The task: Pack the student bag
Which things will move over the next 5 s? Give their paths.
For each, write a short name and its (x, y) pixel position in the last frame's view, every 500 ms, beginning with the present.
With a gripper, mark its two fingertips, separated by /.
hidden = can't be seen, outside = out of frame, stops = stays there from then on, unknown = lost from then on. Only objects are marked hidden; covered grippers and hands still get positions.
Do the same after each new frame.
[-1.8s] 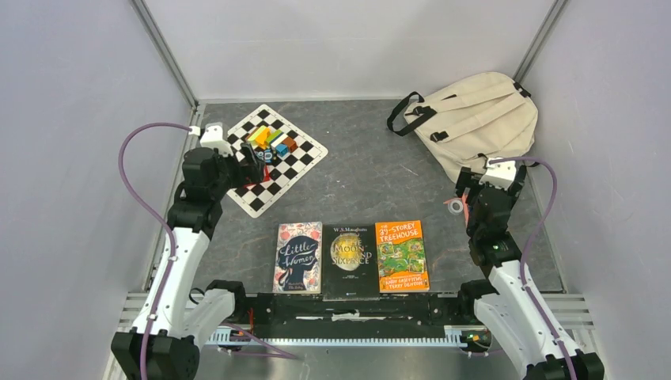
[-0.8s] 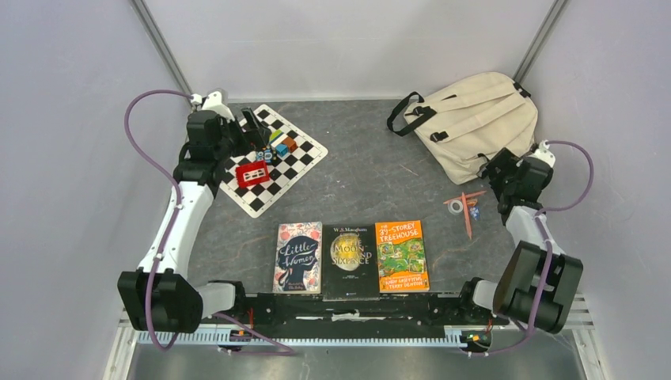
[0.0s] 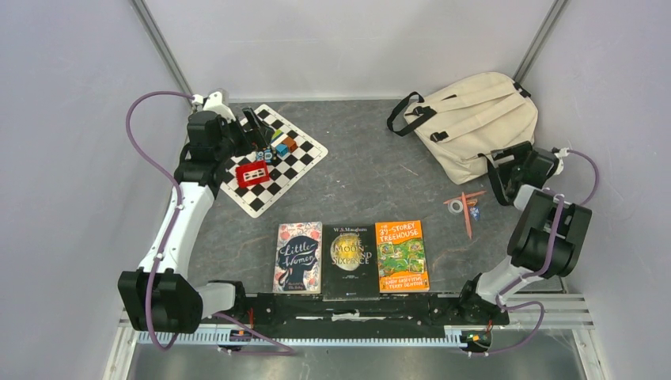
beige backpack: (475, 124) (475, 124) (461, 130) (437, 140) (405, 158) (398, 161) (395, 162) (391, 160) (387, 159) stops
robot's left gripper: (247, 138)/(272, 130) (248, 138)/(273, 130) (261, 140)/(284, 133) (291, 149)/(311, 144) (319, 166)/(335, 158) (334, 188)/(350, 178) (340, 199)/(356, 191) (350, 196)/(350, 196) stops
robot's right gripper: (493, 152)/(502, 174) (478, 154)/(484, 172) (481, 150)/(481, 150) (446, 148)/(446, 148) (409, 188)/(409, 188) (407, 186)/(432, 195) (432, 169)/(456, 177) (437, 158)/(455, 166) (429, 148)/(445, 157) (426, 152)/(444, 163) (428, 149)/(429, 150)

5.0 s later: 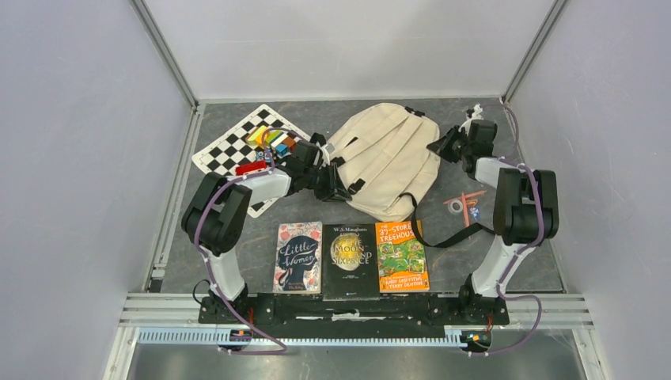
beige backpack: (384, 161) (426, 108) (407, 120) (392, 145) (375, 179) (365, 191) (364, 191) (363, 191) (362, 187) (359, 187) (360, 204)
robot's left gripper: (348, 200)/(352, 198) (316, 163)/(335, 158) (311, 156)/(329, 151) (305, 165)/(319, 157) (279, 188)/(300, 183) (279, 210)/(300, 203) (287, 197)/(307, 186) (294, 177)/(309, 170) (305, 175)/(305, 175) (322, 200)/(322, 200) (345, 235)/(358, 238)
robot's right gripper: (430, 147)/(430, 147) (457, 80)/(457, 80) (410, 116)/(410, 116) (381, 170)/(381, 170) (340, 223)/(350, 204) (377, 199)/(404, 185) (416, 207)/(442, 202) (423, 203)/(439, 201) (425, 186)/(425, 186) (410, 142)/(410, 142) (385, 149)/(397, 144)

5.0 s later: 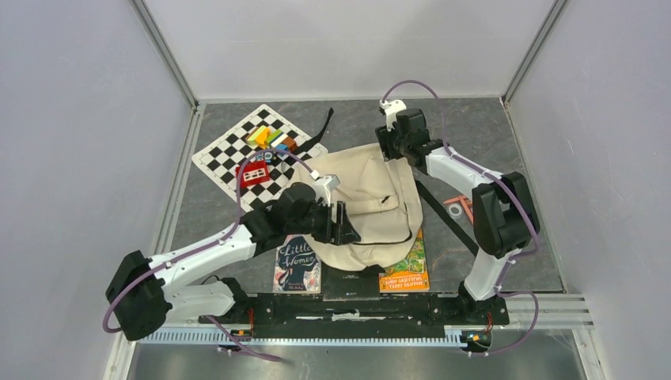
beige backpack: (360, 206) (356, 205) (354, 205) (354, 205) (352, 200) (349, 200) (347, 201) (344, 203) (343, 207) stops
robot's left gripper: (343, 233)/(359, 236) (295, 201)/(318, 197) (286, 211)/(306, 201) (289, 213)/(304, 205) (300, 207)/(300, 207) (325, 235)/(325, 235) (323, 242)/(340, 244) (319, 240)/(337, 237) (310, 249)/(324, 242) (302, 248)/(317, 240) (269, 224)/(292, 213)
robot's right gripper: (384, 149)/(400, 142) (402, 162)/(430, 153) (404, 214)/(429, 209) (400, 213)/(420, 209) (409, 206)/(409, 206) (388, 156)/(388, 156) (367, 154)/(389, 144) (378, 203)/(391, 197) (389, 227)/(402, 222) (358, 227)/(373, 214) (340, 244)/(351, 234)

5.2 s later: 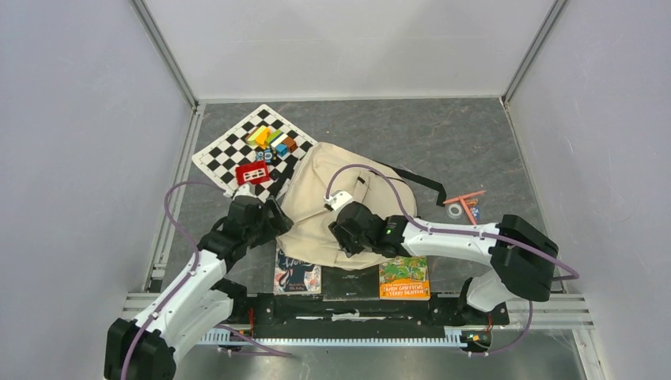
beige backpack: (344, 209) (344, 209) (345, 208) (348, 204) (347, 201) (345, 196) stops
robot's left gripper: (268, 233)/(291, 222) (279, 236)/(285, 233) (284, 230)/(284, 230) (286, 219)/(286, 219) (286, 218)/(286, 218) (276, 209)/(276, 209) (268, 201)/(286, 194) (322, 210)/(340, 223) (352, 230)/(364, 249) (361, 231)/(371, 247) (368, 238)/(368, 238)
robot's right gripper: (341, 245)/(351, 236) (344, 243)/(346, 241) (347, 237)/(347, 237) (360, 234)/(360, 234) (363, 240)/(363, 240) (374, 236)/(374, 236) (377, 232)/(377, 232) stops

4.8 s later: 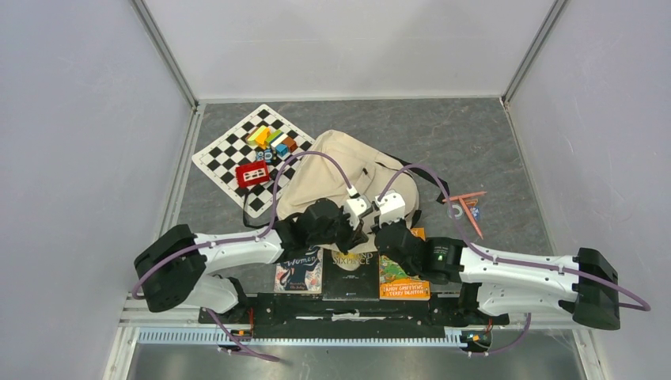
beige backpack: (345, 194) (343, 194) (339, 197) (337, 198) (337, 198) (337, 199) (340, 203) (343, 208) stops
robot's left gripper: (368, 238)/(368, 238) (357, 237)/(357, 237) (334, 240)/(334, 240) (338, 225)/(353, 235) (368, 221)/(379, 228) (377, 226)/(377, 226) (356, 241)/(356, 241) (336, 242)/(344, 248) (374, 218)/(388, 229) (389, 229)/(392, 231) (381, 240)/(381, 240)
robot's right gripper: (376, 229)/(376, 229) (391, 215)/(391, 215) (403, 200)/(403, 200) (389, 209)/(389, 209) (389, 210)/(389, 210) (394, 210)/(394, 210) (412, 203)/(412, 203) (408, 202)/(408, 202) (404, 205)/(404, 205) (404, 205)/(404, 205) (409, 209)/(409, 209)

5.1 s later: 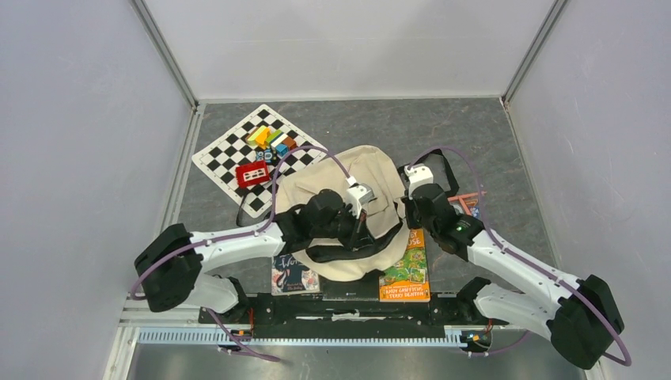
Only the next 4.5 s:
beige backpack: (344, 213) (340, 216) (340, 214) (341, 212) (339, 212) (339, 210) (342, 196) (352, 173) stops
robot's left gripper: (376, 242)/(376, 242) (355, 236)/(355, 236) (343, 222)/(343, 222) (340, 207)/(340, 207) (333, 178)/(333, 178) (330, 170)/(330, 170) (321, 141)/(321, 141) (315, 129)/(315, 129) (305, 134)/(322, 131) (311, 163)/(329, 157)
robot's right gripper: (408, 209)/(408, 209) (400, 202)/(400, 202) (398, 189)/(398, 189) (393, 172)/(393, 172) (398, 174)/(427, 166) (382, 222)/(404, 214) (406, 179)/(406, 179) (408, 138)/(412, 136) (400, 147)/(429, 138) (393, 183)/(421, 177)

